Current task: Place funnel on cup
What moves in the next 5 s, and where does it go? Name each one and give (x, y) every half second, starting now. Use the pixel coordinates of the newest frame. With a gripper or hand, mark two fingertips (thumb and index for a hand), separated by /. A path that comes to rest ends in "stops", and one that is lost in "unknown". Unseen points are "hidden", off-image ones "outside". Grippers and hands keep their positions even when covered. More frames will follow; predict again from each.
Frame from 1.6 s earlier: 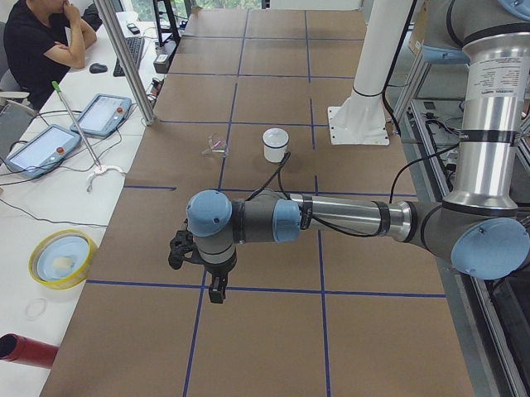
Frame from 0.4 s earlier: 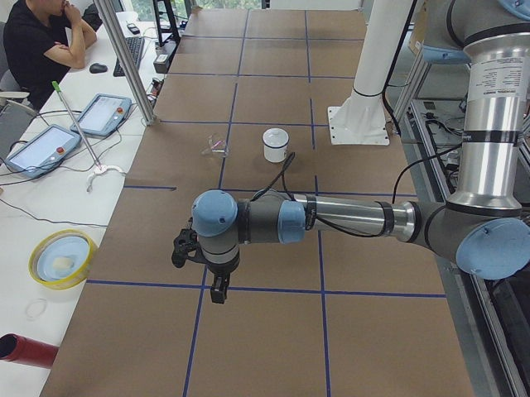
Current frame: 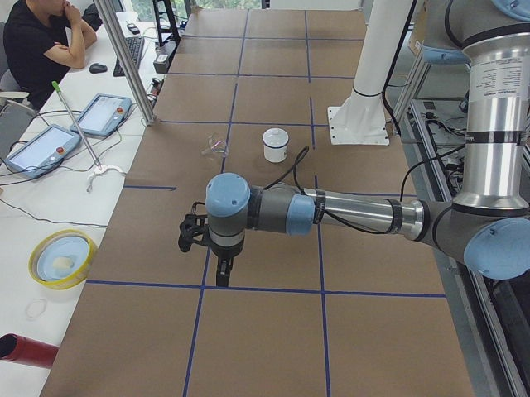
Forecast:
white round lid: (276, 136) (276, 136) (276, 136) (276, 136) (276, 136) (276, 136) (276, 136) (276, 136) (276, 136) (270, 125) (276, 138)
seated person's hand: (64, 11)/(65, 3) (66, 26)/(69, 20) (68, 37)/(71, 32) stops
robot's left gripper: (225, 280)/(230, 250) (229, 199)/(230, 176) (249, 143)/(244, 125) (272, 128)/(265, 114) (275, 134)/(268, 121) (275, 137)/(269, 125) (275, 137)/(270, 127) (278, 138)/(273, 128) (278, 136)/(275, 131) (272, 126)/(269, 120) (277, 134)/(274, 128)

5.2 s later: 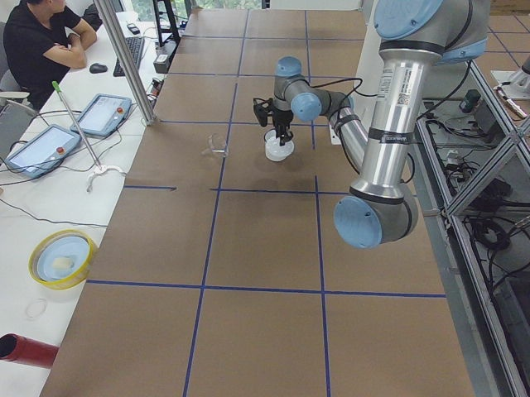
white round lid: (280, 146) (286, 159) (293, 171) (295, 175) stops
robot's left gripper: (282, 146)/(279, 140) (292, 167)/(289, 161) (297, 173)/(294, 167) (298, 175)/(293, 166) (289, 167)/(280, 150) (267, 151)/(253, 136) (241, 136)/(224, 124) (225, 138)/(207, 127) (220, 142)/(203, 132) (216, 143)/(202, 134) (213, 143)/(203, 137)

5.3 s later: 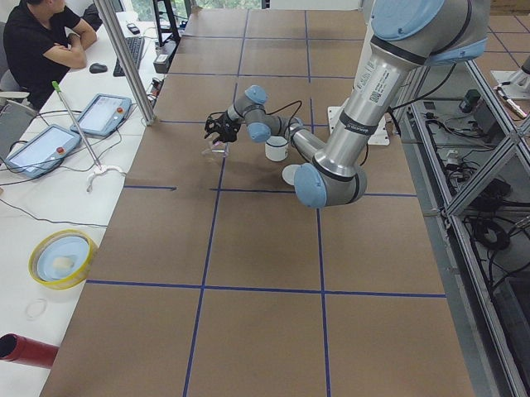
clear glass funnel: (216, 146) (217, 143) (219, 135) (229, 123) (248, 121) (268, 120) (274, 124) (277, 129) (280, 133) stops
robot's left gripper: (214, 143)/(206, 138) (211, 141)/(209, 140) (209, 128)/(208, 127) (222, 112)/(221, 112) (250, 116)/(249, 116) (259, 116)/(259, 116) (267, 120)/(266, 119) (272, 125)/(271, 125) stops

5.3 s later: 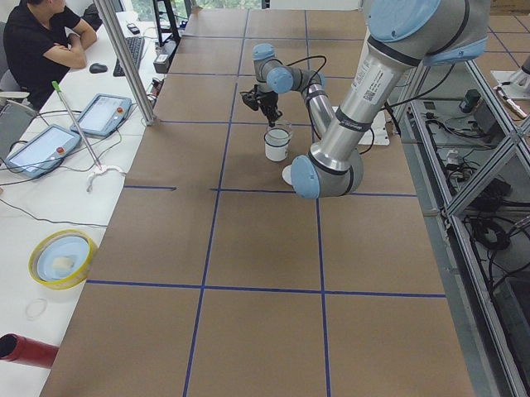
robot's left gripper: (273, 127)/(273, 127) (273, 128)/(272, 127) (272, 129)/(271, 128) (272, 129)/(271, 129) (272, 131)/(271, 129) (275, 132)/(266, 124) (254, 131)/(247, 118) (222, 159)/(222, 142) (210, 237)/(217, 211) (229, 298)/(235, 267) (230, 299)/(233, 267)

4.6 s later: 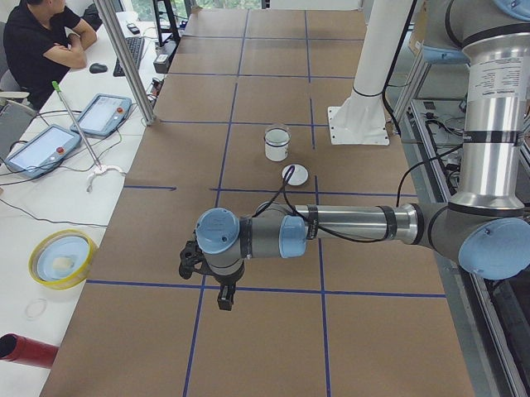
robot's left gripper: (230, 302)/(236, 270) (229, 296)/(231, 264) (227, 293)/(229, 261) (227, 294)/(229, 263) (226, 301)/(228, 269) (226, 300)/(229, 269) (228, 294)/(231, 262) (229, 292)/(234, 262) (234, 298)/(241, 268) (237, 297)/(244, 266) (233, 294)/(240, 264)

